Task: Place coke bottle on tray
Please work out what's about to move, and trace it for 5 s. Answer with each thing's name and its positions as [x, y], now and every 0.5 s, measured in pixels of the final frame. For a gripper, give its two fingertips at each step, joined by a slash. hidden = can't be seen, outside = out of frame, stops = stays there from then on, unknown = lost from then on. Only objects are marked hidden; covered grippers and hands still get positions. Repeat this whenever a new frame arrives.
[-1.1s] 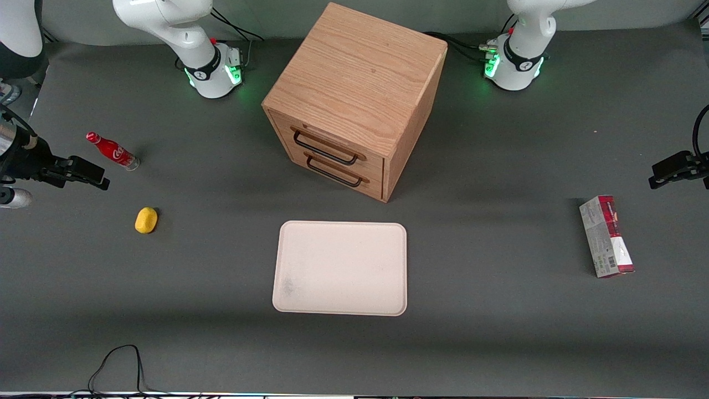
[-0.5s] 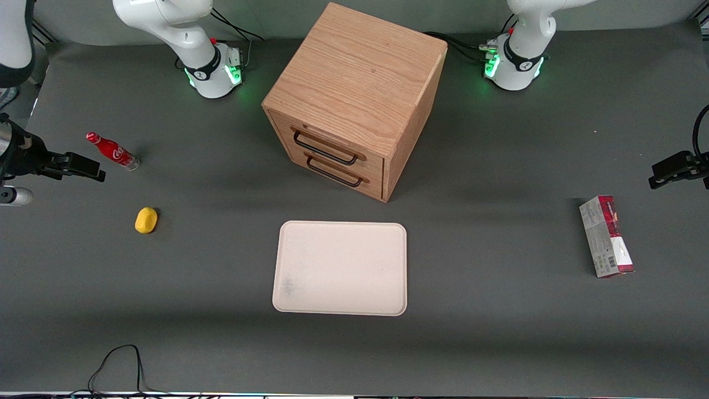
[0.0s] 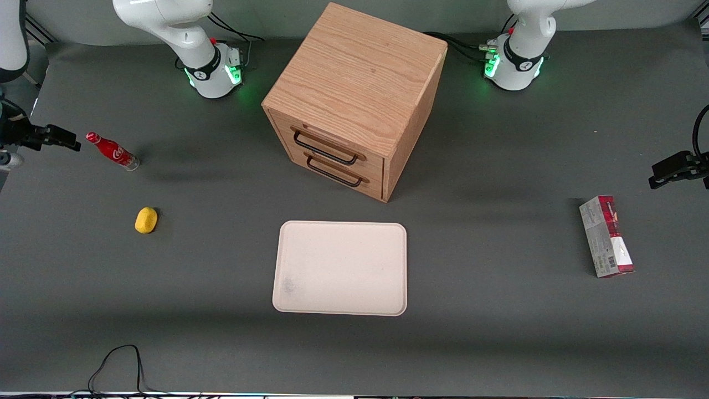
red coke bottle: [114, 152] [114, 152] [114, 152] [114, 152] [114, 152] [115, 152] [116, 156] [117, 170] [168, 200] [233, 236] [265, 270]
gripper: [43, 147]/[79, 148] [66, 136]/[96, 135] [81, 138]/[109, 136] [83, 140]/[111, 138] [92, 142]/[109, 140] [97, 143]/[106, 142] [97, 147]/[107, 146] [84, 153]/[97, 151] [134, 186]/[148, 183] [231, 241]/[244, 236] [264, 275]/[275, 271]

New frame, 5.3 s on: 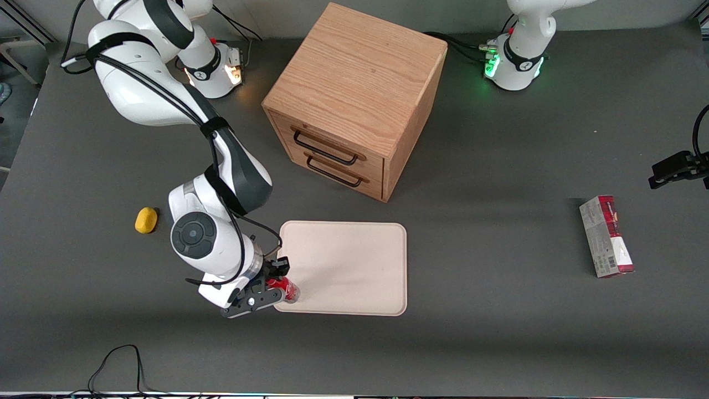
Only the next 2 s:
gripper: [267, 281]/[279, 278] [265, 286]/[287, 280] [247, 292]/[282, 284] [165, 250]/[201, 251] [102, 168]/[138, 171]

